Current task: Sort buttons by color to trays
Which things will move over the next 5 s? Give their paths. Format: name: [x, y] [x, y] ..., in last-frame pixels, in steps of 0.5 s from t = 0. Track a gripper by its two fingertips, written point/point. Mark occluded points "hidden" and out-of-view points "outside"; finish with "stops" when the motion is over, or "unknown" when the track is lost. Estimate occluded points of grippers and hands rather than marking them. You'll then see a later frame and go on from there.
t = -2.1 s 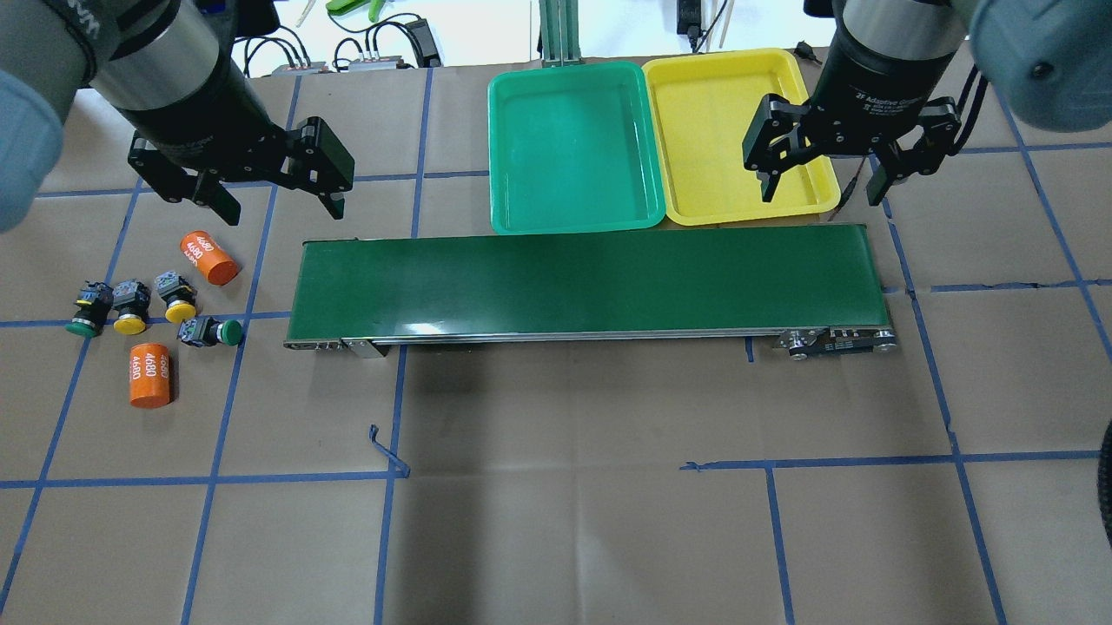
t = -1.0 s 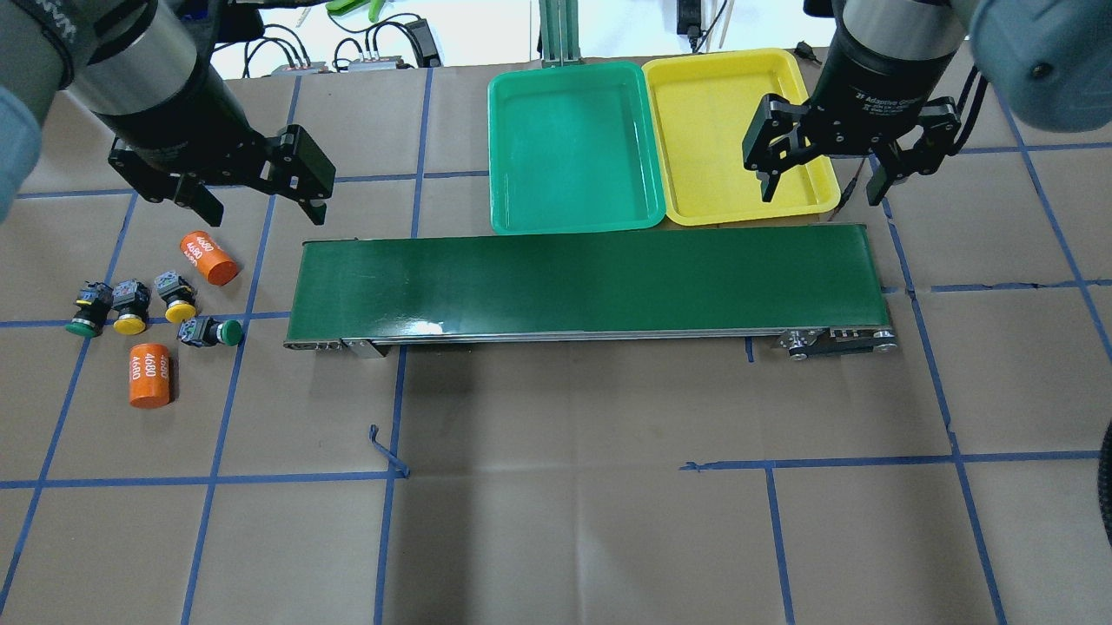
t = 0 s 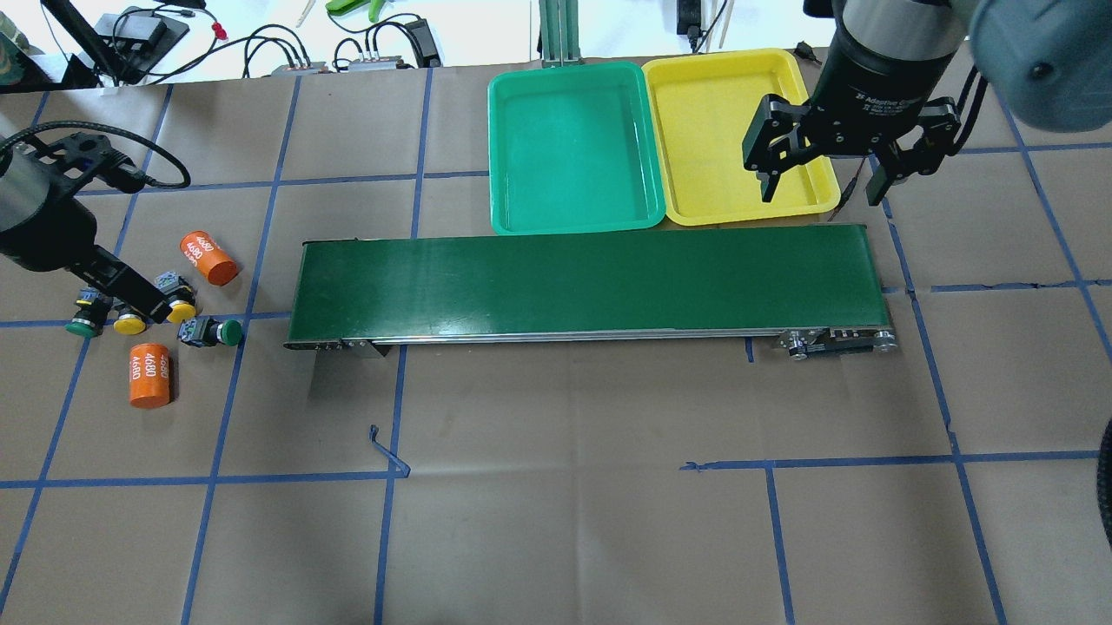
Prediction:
orange cylinder: [149, 375] [149, 375] [148, 377] [146, 380] [144, 380] [136, 376] [157, 334] [208, 315] [267, 305] [325, 295] [361, 292]
robot's left gripper: [120, 288]/[172, 318] [85, 327]/[142, 342] [98, 352]/[156, 358] [122, 370]/[175, 373] [131, 371]/[179, 374] [133, 365]/[163, 366] [156, 323]/[184, 331] [254, 283]/[273, 305] [337, 280]/[344, 310] [361, 280]/[361, 310] [365, 277]/[366, 317]

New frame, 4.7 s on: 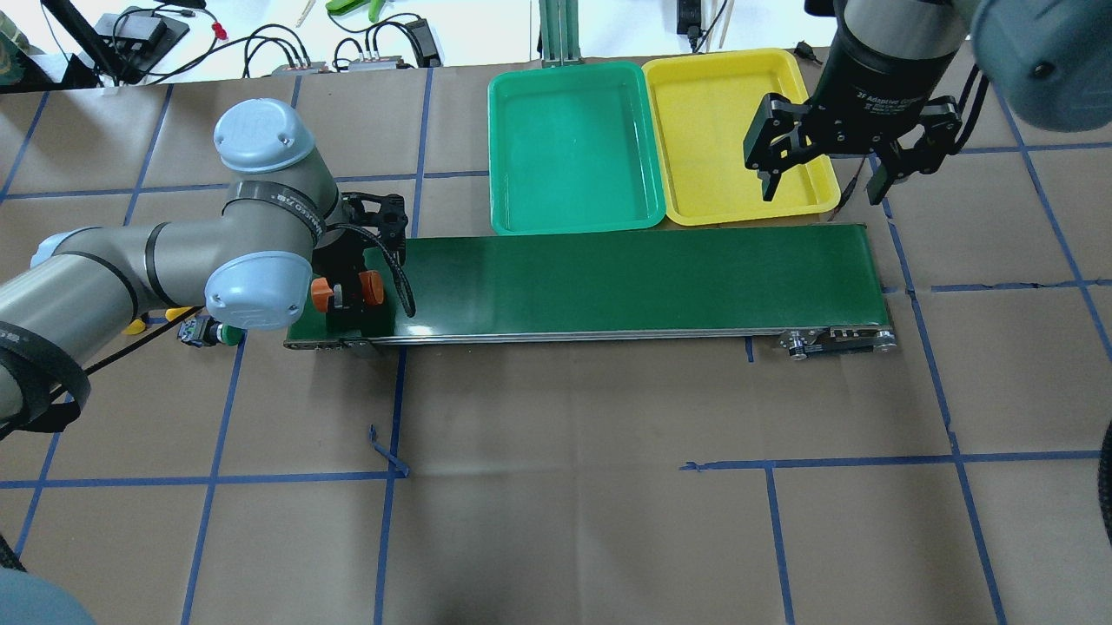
orange cylinder: [346, 292] [369, 292] [402, 291] [436, 290] [474, 288] [513, 286] [545, 285] [576, 284] [615, 283] [656, 282] [694, 280]
green push button: [210, 332] [210, 332] [210, 332] [210, 332] [210, 332] [210, 332] [210, 332] [210, 332] [211, 331] [222, 307] [278, 286]
robot's left gripper: [365, 283]/[365, 313] [362, 266]/[363, 319] [314, 250]/[326, 306] [228, 255]/[234, 311] [189, 278]/[179, 335] [194, 298]/[175, 353] [213, 312]/[193, 365] [214, 320]/[200, 358] [210, 323]/[202, 346] [209, 307]/[201, 332] [288, 270]/[285, 295]

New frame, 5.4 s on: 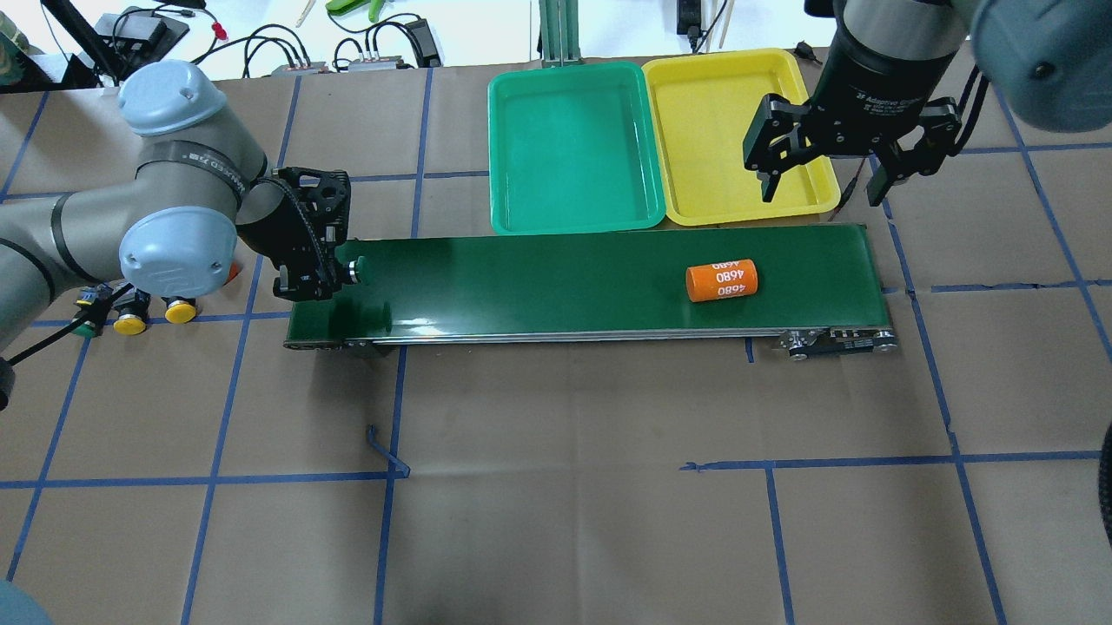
orange cylinder: [721, 279] [753, 279] [793, 278] [829, 277] [873, 278] [923, 288] [936, 283] [949, 279] stops
green push button: [335, 273] [360, 288] [395, 287] [429, 286] [464, 284] [501, 283] [537, 282] [572, 281] [609, 280] [645, 279] [680, 279]
robot's left gripper: [330, 273]/[327, 297] [343, 277]/[340, 304] [321, 245]/[316, 297] [245, 239]/[226, 292] [188, 254]/[156, 305] [159, 258]/[124, 305] [148, 265]/[115, 310] [150, 279]/[118, 324] [154, 292]/[129, 328] [145, 298]/[128, 323] [140, 298]/[127, 326]
robot's right gripper: [770, 193]/[867, 198] [770, 187]/[868, 191] [767, 196]/[863, 200] [763, 205]/[855, 201] [764, 216]/[833, 179] [778, 234]/[809, 172] [785, 242]/[791, 174] [773, 251]/[777, 185] [754, 268]/[759, 206] [713, 285]/[715, 224] [696, 292]/[696, 234]

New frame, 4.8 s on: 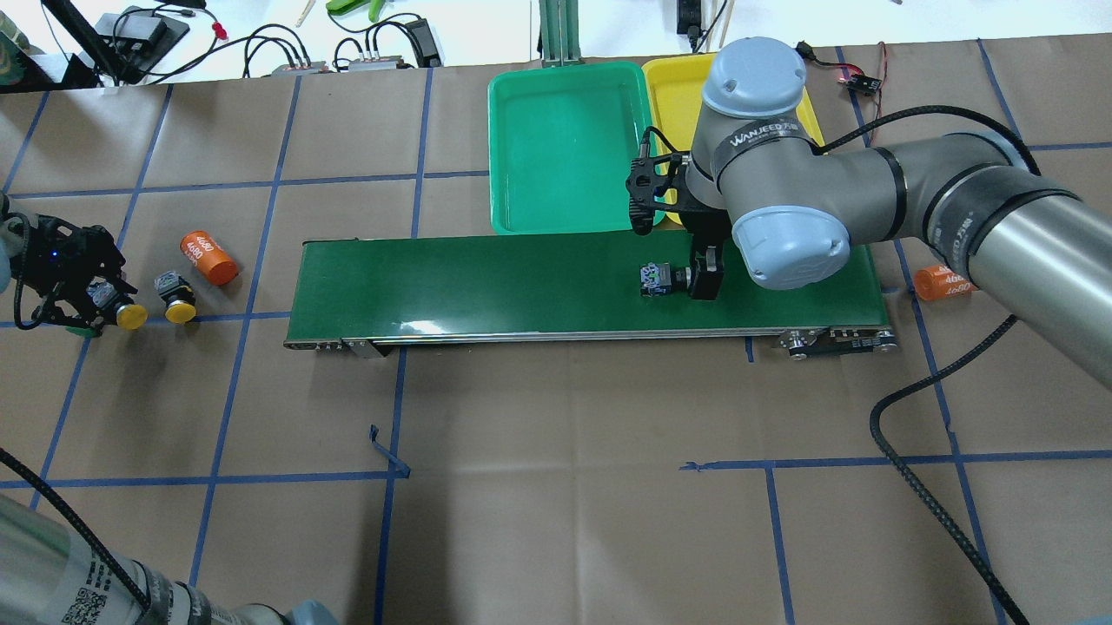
green push button: [671, 279] [702, 278] [751, 261] [793, 236] [783, 179] [690, 138] [632, 156] [615, 174] stops
yellow push button: [118, 306] [157, 291] [252, 267] [333, 266] [354, 284] [373, 287] [407, 288] [441, 286] [476, 286] [509, 285] [544, 285]
robot's left gripper: [138, 298]/[123, 325] [170, 284]/[160, 312] [257, 253]/[256, 280] [334, 258]/[339, 283] [354, 282]/[362, 307] [333, 264]/[346, 306] [263, 237]/[272, 288] [195, 247]/[184, 300] [138, 254]/[134, 307] [79, 258]/[104, 301] [65, 275]/[104, 303]
robot's right gripper: [698, 289]/[698, 231] [699, 295]/[698, 247] [729, 282]/[725, 253] [780, 253]/[776, 227] [755, 172]/[752, 146] [653, 137]/[650, 113] [608, 161]/[605, 139] [614, 157]/[608, 110] [678, 159]/[670, 105] [728, 212]/[720, 150] [719, 232]/[713, 169]

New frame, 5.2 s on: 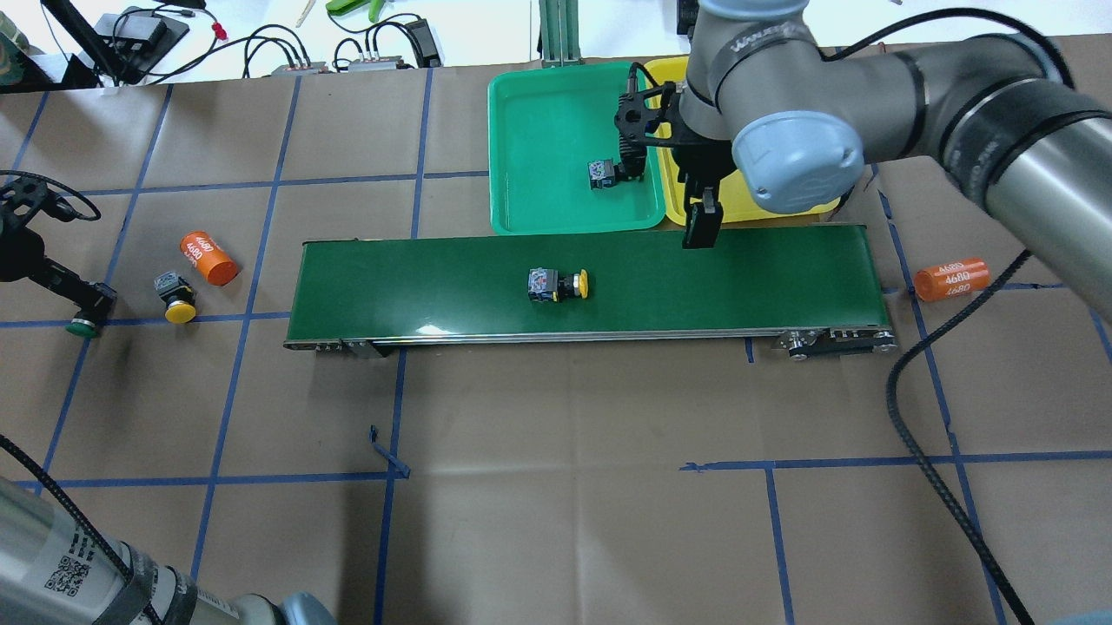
yellow push button: [558, 285] [596, 283] [633, 282] [668, 279] [694, 272] [711, 262] [766, 180] [739, 150] [721, 174] stops
green push button: [90, 309] [90, 309] [81, 295] [122, 268] [207, 254] [294, 254] [353, 288] [389, 286] [425, 285] [462, 283] [483, 283]
robot's left gripper: [73, 282]/[112, 307] [91, 293]/[120, 310] [87, 286]/[101, 295] [134, 257]/[142, 272] [253, 242]/[253, 260] [344, 255]/[341, 274] [364, 273]/[360, 298] [316, 242]/[309, 295] [245, 239]/[225, 292] [225, 228]/[195, 276] [234, 223]/[204, 268]
robot's right gripper: [694, 240]/[690, 180] [642, 267]/[642, 209] [637, 293]/[637, 237] [672, 301]/[671, 248] [708, 276]/[706, 253] [741, 259]/[740, 238] [782, 186]/[781, 165] [752, 152]/[751, 133] [736, 171]/[734, 151] [754, 154]/[748, 103] [765, 185]/[759, 129]

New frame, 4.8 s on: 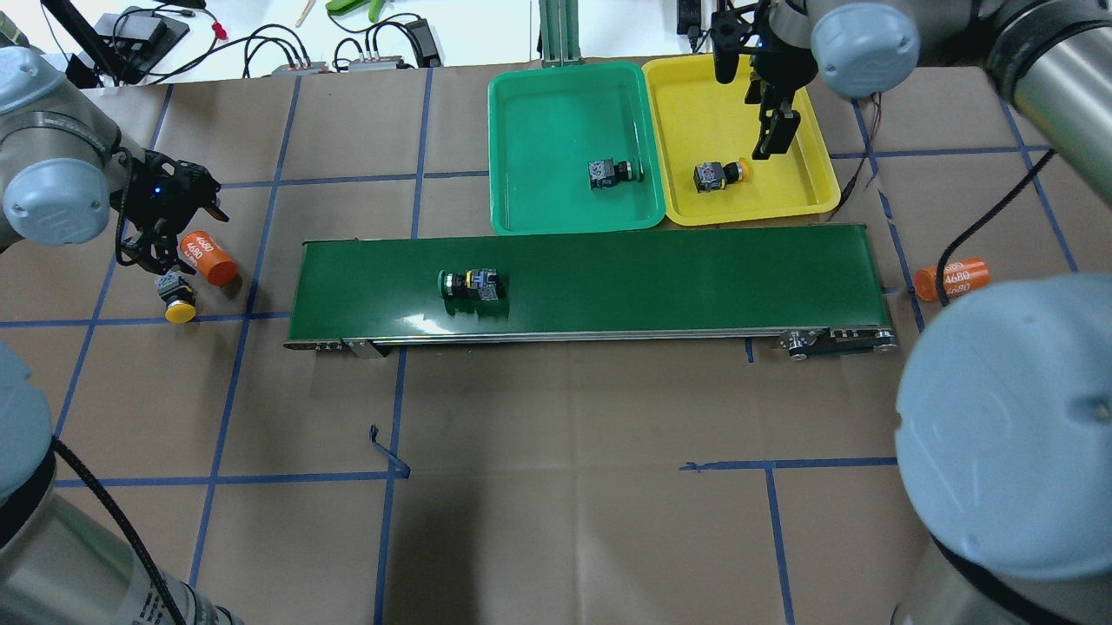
green push button: [469, 283] [514, 283] [555, 281] [591, 280] [627, 280] [651, 278] [690, 260] [707, 219] [686, 114] [636, 95] [621, 107]
orange cylinder: [208, 257] [207, 257] [202, 260] [211, 251] [221, 241] [268, 245] [353, 282] [373, 285] [413, 273] [448, 281] [478, 276]
robot's left gripper: [231, 223]/[202, 269] [231, 231]/[201, 274] [225, 245]/[198, 284] [220, 251]/[200, 282] [231, 239]/[217, 265] [303, 249]/[295, 278] [364, 278]/[359, 307] [354, 260]/[347, 304] [286, 244]/[268, 297] [228, 236]/[199, 287] [197, 234]/[166, 282]
robot's right gripper: [767, 164]/[761, 110] [745, 224]/[742, 164] [672, 250]/[671, 190] [612, 276]/[612, 216] [623, 300]/[619, 242] [671, 298]/[670, 243] [704, 275]/[704, 254] [726, 218]/[727, 196] [698, 126]/[699, 106] [647, 106]/[647, 88] [628, 120]/[628, 102]

